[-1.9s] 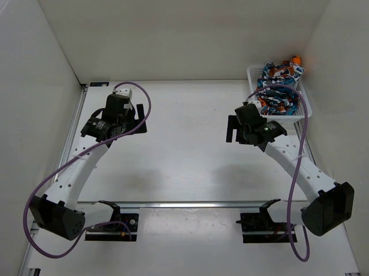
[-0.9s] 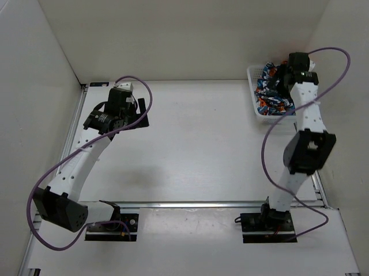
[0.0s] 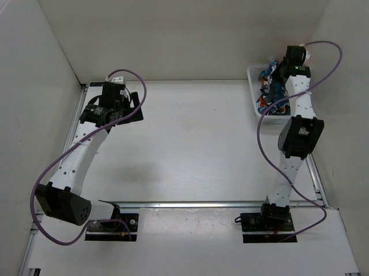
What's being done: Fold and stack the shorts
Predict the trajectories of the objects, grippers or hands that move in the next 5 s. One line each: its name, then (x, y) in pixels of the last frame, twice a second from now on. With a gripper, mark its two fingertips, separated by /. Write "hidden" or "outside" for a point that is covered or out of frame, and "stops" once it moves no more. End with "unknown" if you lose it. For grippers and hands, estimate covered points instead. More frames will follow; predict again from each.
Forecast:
blue and orange patterned shorts: (277, 88) (233, 110) (209, 124) (200, 131) (199, 132) (200, 132) (203, 141) (209, 147) (210, 148) (210, 148) (206, 138)
robot's left gripper: (120, 119)/(140, 115) (100, 116)/(120, 106) (109, 119)/(127, 109) (148, 128)/(164, 122) (157, 135)/(162, 133) (158, 133)/(158, 133) (146, 126)/(158, 120) (156, 142)/(170, 136) (157, 138)/(170, 133) (158, 130)/(168, 128) (159, 124)/(159, 124)
robot's right gripper: (274, 78)/(274, 78) (232, 42)/(232, 42) (190, 122)/(205, 121) (199, 148)/(214, 149) (186, 140)/(202, 141) (194, 136)/(195, 136) (206, 151)/(206, 151) (223, 161)/(223, 161) (227, 157)/(227, 157) (228, 158)/(228, 158) (229, 155)/(230, 155)

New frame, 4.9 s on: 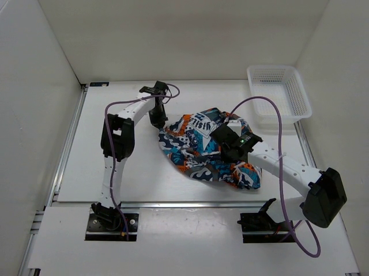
blue and orange patterned shorts: (210, 148) (194, 104) (182, 99) (188, 112) (193, 120) (193, 120) (192, 114) (187, 117) (185, 124) stops
robot's left gripper: (161, 129)/(161, 129) (130, 77)/(130, 77) (116, 106)/(121, 102) (121, 143)/(128, 138) (130, 163)/(143, 152) (142, 148)/(142, 148) (142, 142)/(142, 142) (127, 92)/(127, 92) (125, 160)/(136, 150) (121, 174)/(131, 162) (130, 164)/(130, 164)
robot's right gripper: (228, 158)/(229, 158) (236, 86)/(236, 86) (232, 108)/(250, 110) (246, 155)/(246, 155) (222, 167)/(233, 176) (222, 157)/(230, 167) (221, 136)/(221, 136) (231, 89)/(231, 89) (231, 153)/(244, 161) (229, 166)/(241, 175) (223, 161)/(233, 171)

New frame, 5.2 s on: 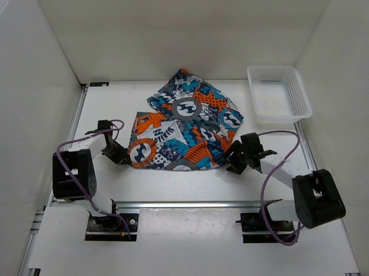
blue and orange patterned shorts: (185, 126) (184, 114) (180, 99) (165, 136) (170, 151) (172, 132) (175, 140) (179, 149) (180, 155) (181, 153) (185, 144)
robot's left gripper: (130, 163)/(130, 163) (125, 134)/(125, 134) (82, 62)/(82, 62) (56, 80)/(56, 80) (110, 78)/(110, 78) (118, 81)/(118, 81) (131, 114)/(131, 114) (141, 165)/(141, 165) (136, 185)/(152, 174) (141, 184)/(153, 175) (142, 156)/(152, 149)
robot's right gripper: (219, 159)/(227, 168) (224, 127)/(224, 127) (252, 82)/(252, 82) (272, 102)/(272, 102) (227, 109)/(227, 109) (214, 99)/(214, 99) (226, 113)/(226, 113) (236, 140)/(236, 140) (230, 141)/(246, 146) (226, 144)/(231, 147) (229, 153)/(230, 153)

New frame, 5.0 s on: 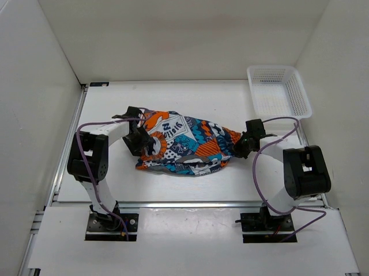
blue and orange patterned shorts: (184, 144) (187, 147) (187, 147) (187, 147) (188, 147) (189, 147) (189, 149) (189, 153) (189, 154) (188, 154) (187, 151)
robot's left gripper: (142, 156)/(152, 149) (139, 153)/(140, 152) (134, 160)/(142, 155) (139, 160)/(139, 160) (140, 162)/(147, 159) (144, 159)/(144, 159) (140, 136)/(140, 136) (136, 175)/(149, 168) (135, 148)/(145, 142) (141, 153)/(143, 152) (145, 153)/(146, 152)
robot's right gripper: (229, 153)/(230, 153) (232, 155)/(238, 160) (238, 155)/(244, 159) (242, 159)/(242, 159) (243, 159)/(243, 159) (243, 158)/(243, 158) (245, 135)/(245, 135) (240, 156)/(255, 165) (235, 144)/(251, 152) (234, 153)/(240, 156) (239, 144)/(239, 144)

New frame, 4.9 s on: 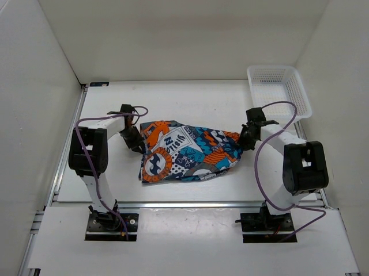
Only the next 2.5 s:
blue and orange patterned shorts: (186, 152) (190, 147) (178, 148) stops
robot's left gripper: (143, 153)/(145, 152) (152, 151)/(153, 151) (153, 151)/(154, 150) (153, 151)/(154, 150) (138, 143)/(144, 139) (168, 133)/(168, 133)
robot's right gripper: (237, 149)/(237, 149) (233, 128)/(233, 128) (189, 126)/(189, 126) (156, 135)/(170, 131) (187, 130)/(190, 130) (201, 144)/(202, 144)

